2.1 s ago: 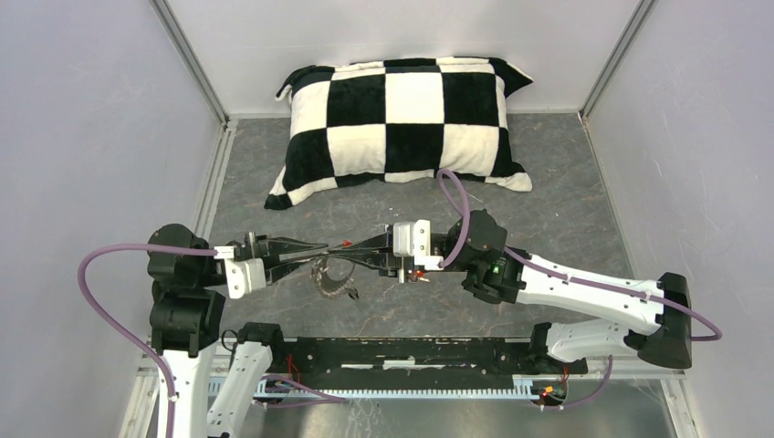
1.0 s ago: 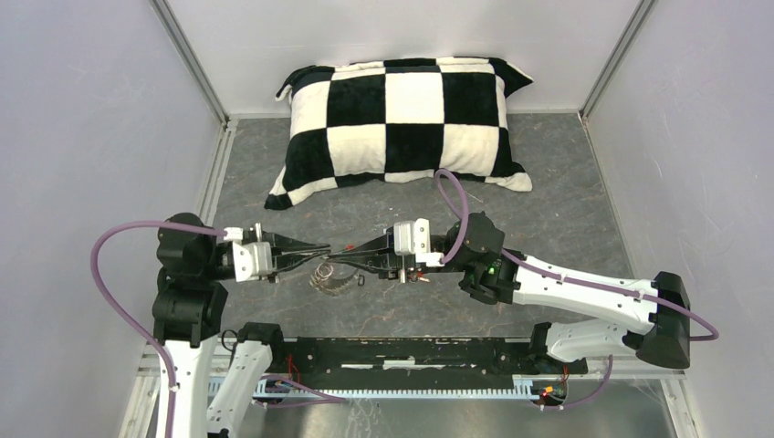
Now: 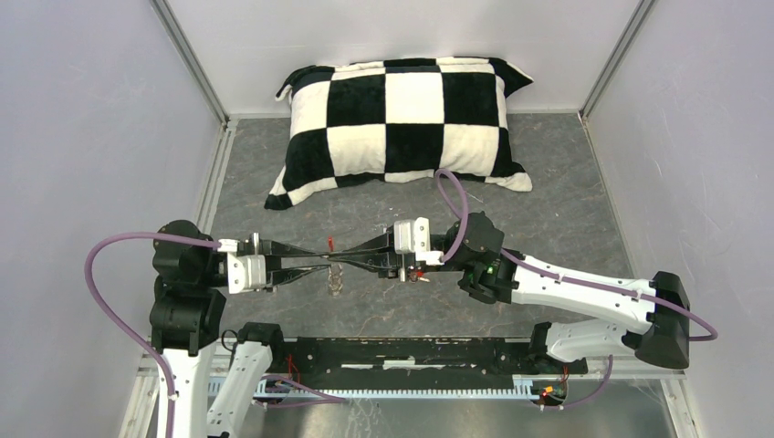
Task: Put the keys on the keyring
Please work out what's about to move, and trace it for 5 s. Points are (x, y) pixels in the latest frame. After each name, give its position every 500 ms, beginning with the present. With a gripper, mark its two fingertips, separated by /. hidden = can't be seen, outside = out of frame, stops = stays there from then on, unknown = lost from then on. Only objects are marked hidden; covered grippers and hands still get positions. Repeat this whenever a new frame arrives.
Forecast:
robot's left gripper: (330, 254)/(330, 261) (330, 254)/(330, 254) (329, 244)/(329, 244) (330, 241)/(330, 241) (330, 242)/(330, 242) (330, 243)/(330, 243) (326, 243)/(330, 263) (329, 244)/(330, 252) (327, 249)/(328, 259) (327, 244)/(329, 258) (328, 250)/(328, 250)
robot's right gripper: (328, 255)/(328, 255) (325, 257)/(325, 257) (325, 234)/(324, 215) (328, 249)/(326, 238) (324, 244)/(323, 238) (322, 242)/(322, 242) (337, 240)/(337, 240) (336, 241)/(336, 241) (332, 243)/(332, 243) (328, 249)/(328, 249) (327, 250)/(327, 250)

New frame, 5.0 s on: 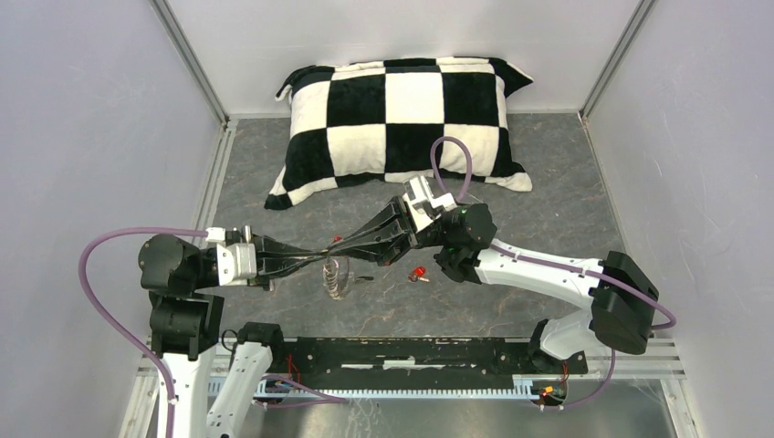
metal keyring with red handle: (335, 271) (337, 271) (334, 266) (336, 270) (339, 272) (339, 272) (336, 271) (346, 281) (336, 279) (344, 285) (347, 286)
robot's left gripper: (328, 250)/(328, 250) (329, 253)/(329, 253) (329, 254)/(329, 254) (329, 256)/(329, 256) (328, 256)/(328, 256) (328, 257)/(328, 257) (328, 257)/(328, 257) (329, 256)/(331, 267) (331, 256)/(333, 270) (332, 257)/(333, 272) (332, 264)/(332, 266)
robot's right gripper: (327, 250)/(327, 250) (327, 246)/(325, 236) (333, 243)/(329, 228) (329, 268)/(324, 255) (327, 259)/(325, 246) (327, 262)/(325, 248) (327, 259)/(326, 257) (341, 266)/(341, 266) (331, 266)/(331, 266) (327, 268)/(327, 268) (323, 265)/(323, 265)

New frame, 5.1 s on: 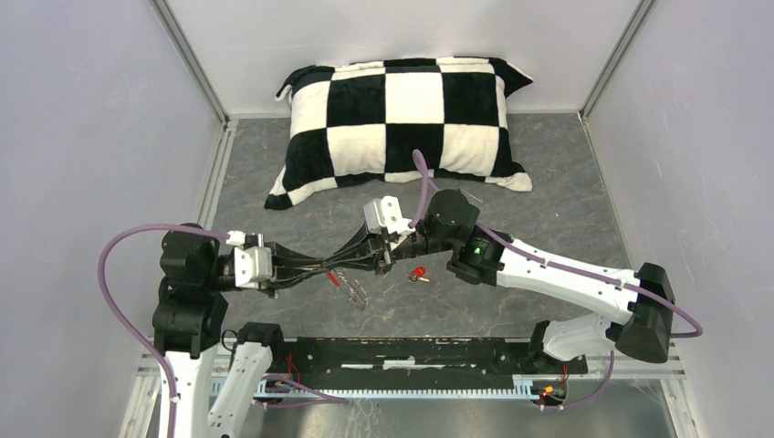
metal keyring with red handle: (347, 287) (346, 288) (354, 302) (359, 304) (359, 304) (358, 304) (356, 304) (357, 304) (373, 295) (344, 305) (354, 302)
robot's left gripper: (331, 262)/(331, 264) (330, 262)/(331, 263) (329, 263)/(329, 263) (334, 260)/(335, 266) (334, 257)/(336, 274) (334, 257)/(336, 274) (333, 257)/(336, 274) (334, 258)/(337, 275) (343, 270)/(344, 292) (344, 269)/(344, 285) (340, 271)/(341, 281)
robot's right gripper: (322, 263)/(322, 263) (328, 274)/(326, 264) (345, 272)/(343, 261) (378, 294)/(378, 277) (394, 299)/(392, 284) (393, 299)/(390, 288) (386, 290)/(386, 290) (384, 290)/(384, 290) (369, 281)/(369, 281) (346, 281)/(346, 281) (345, 282)/(345, 282)

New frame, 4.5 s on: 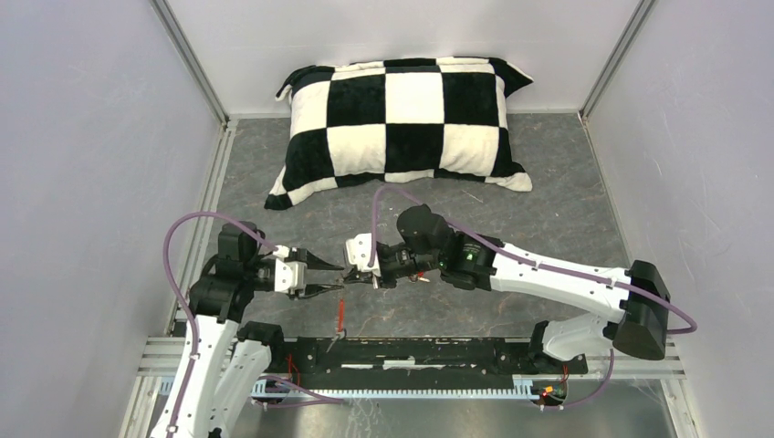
robot's right gripper: (345, 281)/(345, 281) (345, 282)/(345, 282) (341, 280)/(341, 280) (358, 286)/(358, 274) (348, 277)/(349, 265) (342, 279)/(342, 275) (347, 273)/(347, 273) stops

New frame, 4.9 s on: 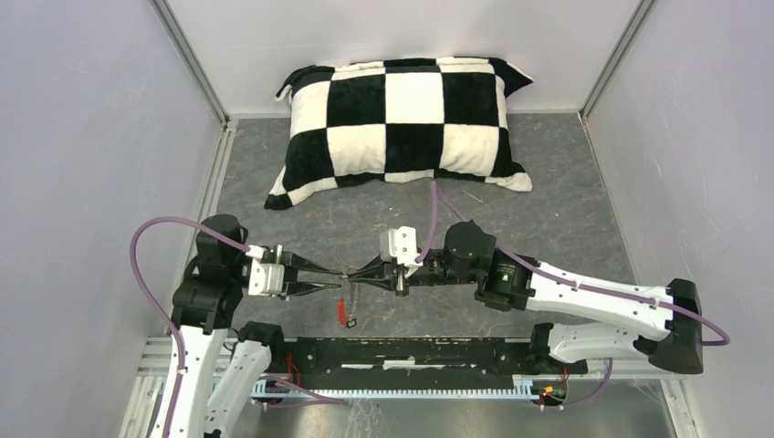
robot's left gripper: (342, 274)/(341, 283) (341, 277)/(341, 282) (341, 278)/(341, 278) (341, 269)/(341, 269) (340, 266)/(340, 266) (340, 267)/(340, 267) (340, 268)/(340, 268) (340, 269)/(340, 269) (340, 264)/(340, 277) stops
robot's right gripper: (348, 277)/(348, 277) (344, 275)/(344, 275) (343, 277)/(343, 277) (346, 276)/(346, 256) (342, 278)/(341, 264) (342, 272)/(341, 260) (336, 269)/(336, 257) (337, 268)/(337, 268) (349, 273)/(349, 273) (341, 267)/(341, 267) (338, 269)/(338, 269)

